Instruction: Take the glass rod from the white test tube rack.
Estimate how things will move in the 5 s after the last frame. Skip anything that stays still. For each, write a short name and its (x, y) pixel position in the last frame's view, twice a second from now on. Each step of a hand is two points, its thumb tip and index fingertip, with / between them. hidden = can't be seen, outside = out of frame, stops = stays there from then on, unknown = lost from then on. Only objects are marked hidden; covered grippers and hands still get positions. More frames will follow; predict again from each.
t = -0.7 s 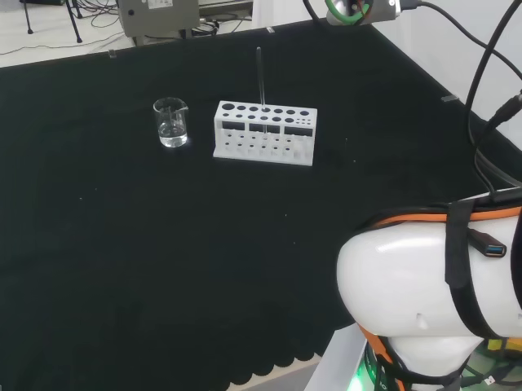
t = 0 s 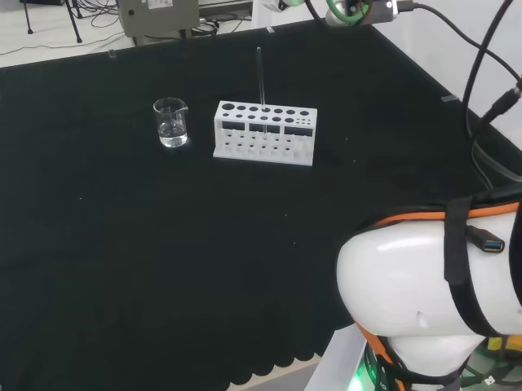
robot hand: (284, 4)/(269, 5) (281, 4)/(267, 5) (278, 4)/(265, 4) outside outside (261, 5)/(252, 6) (257, 14)/(248, 14) (253, 26)/(244, 24) (254, 37)/(244, 37) (251, 42)/(241, 42) (254, 46)/(245, 46)

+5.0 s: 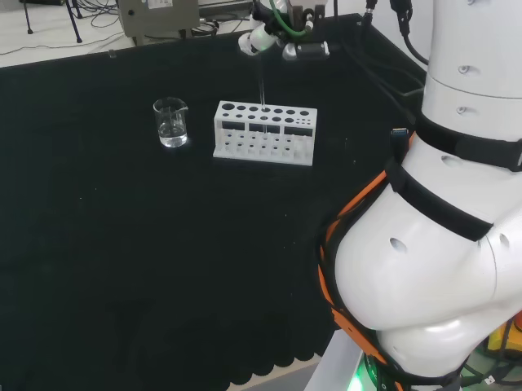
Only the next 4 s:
clear glass rod: (262, 93) (262, 93) (262, 93) (262, 93) (260, 93) (258, 86) (255, 73) (253, 59) (250, 46)
robot hand: (254, 46)/(245, 46) (257, 52)/(247, 52) (259, 58)/(249, 58) (259, 62)/(250, 63) (259, 66)/(250, 68) (257, 62)/(249, 63) (255, 49)/(247, 50) (253, 36)/(245, 37) (251, 23)/(244, 23)

